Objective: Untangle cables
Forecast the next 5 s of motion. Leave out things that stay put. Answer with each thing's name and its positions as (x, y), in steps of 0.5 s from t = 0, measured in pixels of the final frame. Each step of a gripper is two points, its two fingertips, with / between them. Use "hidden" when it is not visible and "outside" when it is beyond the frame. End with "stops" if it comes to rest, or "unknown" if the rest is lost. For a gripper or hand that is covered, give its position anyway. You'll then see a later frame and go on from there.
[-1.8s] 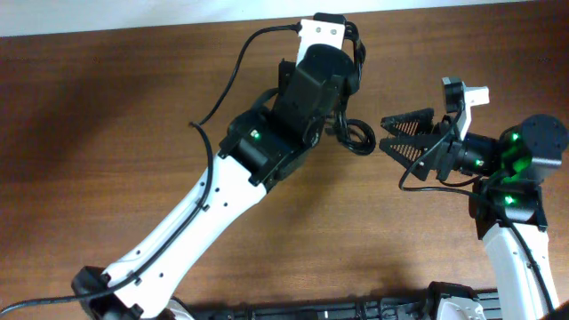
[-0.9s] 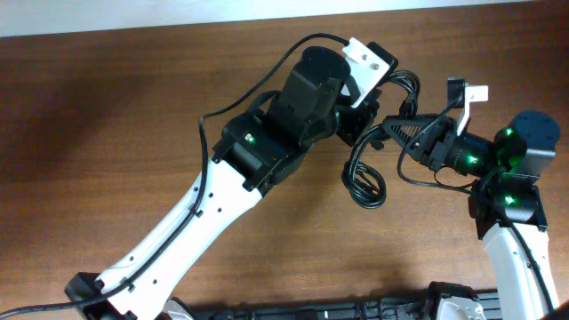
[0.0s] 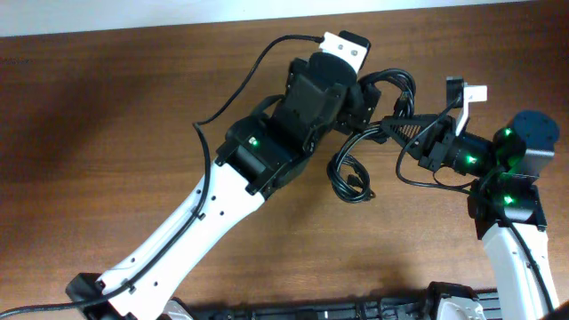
tangled black cable bundle: (371, 138) (373, 117) (380, 102) (379, 96) (370, 88) (368, 90) (373, 93) (377, 97) (379, 95) (342, 77) (317, 69)
robot's left gripper: (319, 67)/(368, 87) (316, 79)/(360, 94) (337, 102)/(371, 126) (358, 114)/(359, 114) (343, 95)/(344, 95) (345, 99)/(346, 99) (353, 105)/(354, 105) (358, 106)/(358, 107) (361, 103)/(362, 104) (320, 82)/(320, 83) (295, 79)/(296, 79)
robot's right gripper: (384, 122)/(384, 121) (392, 107)/(392, 107) (398, 96)/(398, 96) (395, 102)/(396, 98) (388, 120)/(390, 108) (386, 113)/(393, 93) (386, 122)/(392, 94) (384, 124)/(389, 94) (385, 114)/(391, 86) (400, 80)/(409, 76) (384, 75)/(415, 79)

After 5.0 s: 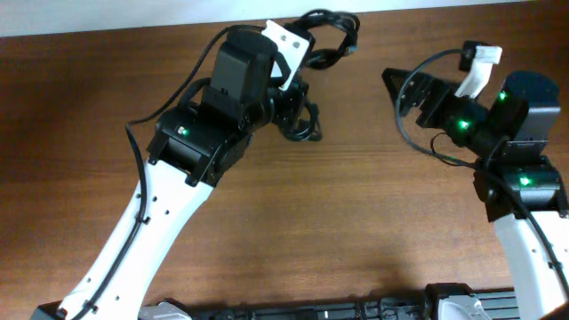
tangled black cable bundle: (317, 69) (321, 96) (325, 122) (329, 135) (335, 127) (331, 116) (321, 109) (321, 115) (322, 120) (326, 137) (324, 136)
robot's left gripper: (295, 79)/(296, 79) (293, 108)/(293, 108) (313, 135)/(313, 136) (320, 114)/(320, 114) (320, 86)/(320, 87) (302, 70)/(302, 70) (288, 81)/(288, 81) (302, 105)/(302, 106) (294, 113)/(295, 114) (304, 125)/(304, 125) (309, 126)/(310, 126)
robot's right gripper: (384, 75)/(415, 79) (347, 137)/(385, 107) (363, 121)/(380, 107) (364, 137)/(364, 136) (356, 146)/(356, 146) (344, 169)/(370, 125) (356, 136)/(399, 108) (366, 116)/(412, 104) (374, 104)/(422, 96) (374, 94)/(423, 92) (370, 107)/(417, 101)

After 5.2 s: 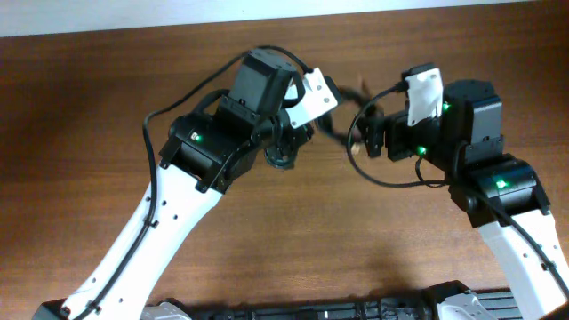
tangled black cable bundle: (320, 130) (323, 128) (326, 126) (324, 130) (327, 134) (333, 135) (326, 118) (320, 104) (313, 87) (313, 74) (328, 65)
robot's left gripper: (300, 109)/(300, 109) (290, 108)/(290, 108) (289, 109)/(290, 110) (293, 112)/(293, 112) (306, 120)/(306, 120) (313, 123)/(313, 123) (289, 102)/(290, 102) (271, 93)/(271, 93) (263, 88)/(263, 89) (254, 70)/(255, 70) (280, 66)/(280, 66)
robot's right gripper: (358, 121)/(402, 105) (357, 130)/(401, 108) (372, 139)/(419, 117) (375, 125)/(423, 111) (372, 116)/(420, 105) (406, 119)/(457, 129) (412, 117)/(462, 132) (408, 112)/(455, 130) (356, 101)/(399, 97) (356, 132)/(397, 117) (345, 125)/(383, 104)

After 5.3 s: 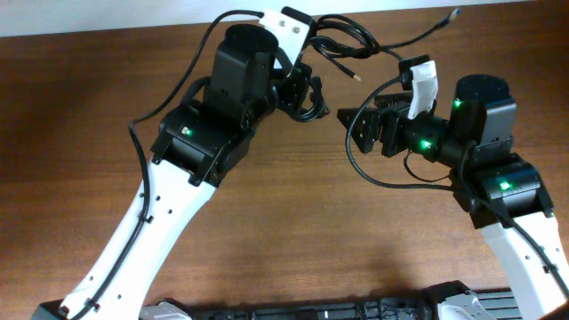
tangled black cable bundle: (342, 62) (368, 90) (371, 92) (366, 94) (363, 109) (355, 120) (348, 122) (354, 102) (346, 90) (349, 101) (359, 118)
robot's left gripper: (297, 56)/(297, 56) (329, 84)/(329, 84) (334, 93)/(334, 93) (337, 97)/(337, 97) (328, 94)/(352, 106) (324, 87)/(356, 110) (330, 73)/(348, 91) (324, 69)/(324, 69) (303, 63)/(303, 63) (318, 79)/(318, 79) (333, 89)/(333, 89)
robot's right gripper: (342, 113)/(375, 100) (352, 97)/(375, 96) (372, 80)/(379, 82) (376, 77)/(382, 78) (378, 85)/(380, 86) (370, 90)/(372, 90) (364, 97)/(365, 98) (363, 98)/(365, 98) (356, 100)/(389, 102) (345, 104)/(374, 97) (354, 105)/(374, 100)

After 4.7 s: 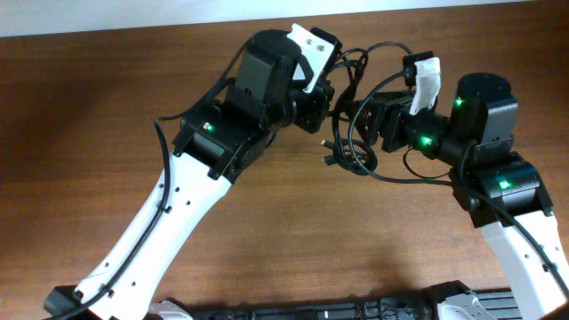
tangled black cable bundle: (354, 111) (361, 121) (363, 127) (359, 127) (351, 127) (339, 115) (331, 107) (351, 124) (358, 131) (360, 130) (364, 130)
robot's left gripper: (326, 84)/(326, 84) (340, 94)/(340, 94) (344, 97)/(344, 97) (332, 83)/(332, 83) (318, 79)/(318, 79) (286, 61)/(286, 61) (315, 79)/(315, 79) (331, 95)/(331, 95) (338, 100)/(338, 100) (349, 99)/(349, 99) (354, 104)/(354, 104)
robot's right gripper: (347, 105)/(371, 97) (356, 104)/(373, 100) (368, 101)/(368, 101) (361, 106)/(361, 106) (354, 109)/(355, 109) (343, 122)/(362, 108) (344, 120)/(367, 104) (353, 114)/(369, 104) (358, 111)/(367, 106) (351, 114)/(362, 107) (349, 117)/(369, 106)

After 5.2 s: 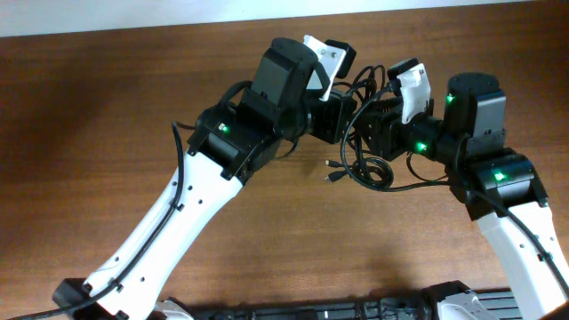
tangled black cable bundle: (365, 131) (368, 138) (370, 140) (357, 137) (331, 115) (324, 104) (340, 114) (351, 120) (362, 127) (362, 123) (363, 120)
robot's left gripper: (353, 106)/(353, 106) (358, 111)/(358, 111) (357, 110)/(357, 110) (329, 91)/(329, 91) (316, 86)/(316, 86) (290, 69)/(290, 69) (325, 87)/(325, 87) (341, 94)/(341, 94) (353, 101)/(353, 101) (357, 104)/(357, 104) (359, 102)/(359, 102)
robot's right gripper: (351, 116)/(369, 106) (359, 113)/(372, 106) (367, 109)/(368, 109) (360, 111)/(360, 111) (350, 115)/(351, 114) (346, 127)/(357, 116) (359, 115)/(373, 108) (368, 113)/(383, 108) (369, 112)/(387, 107) stops

